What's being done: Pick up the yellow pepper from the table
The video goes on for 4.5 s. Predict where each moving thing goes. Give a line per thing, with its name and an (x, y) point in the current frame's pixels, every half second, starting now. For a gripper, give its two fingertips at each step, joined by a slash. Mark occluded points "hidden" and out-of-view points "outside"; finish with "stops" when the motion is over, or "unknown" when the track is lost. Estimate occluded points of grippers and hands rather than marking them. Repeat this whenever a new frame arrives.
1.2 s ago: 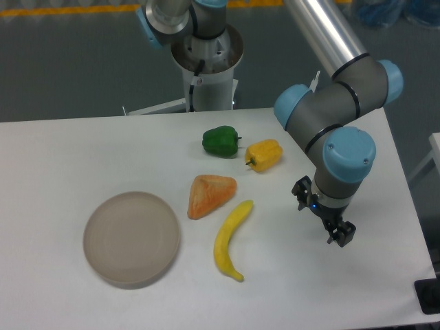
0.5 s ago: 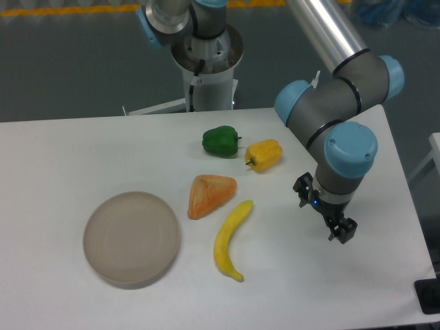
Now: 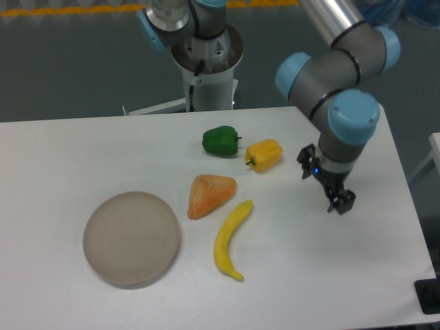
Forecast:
yellow bell pepper: (264, 155) (264, 155) (264, 155) (264, 155) (263, 155) (271, 155) (296, 163) (312, 181) (312, 204) (312, 226)
gripper: (331, 206)/(307, 176) (328, 178)/(310, 147) (322, 173)/(306, 143) (292, 159)/(277, 131) (272, 158)/(257, 131) (270, 161)/(263, 150) (310, 160)/(303, 151) (319, 187)/(310, 179) (321, 215)/(314, 210) (320, 229)/(315, 223)

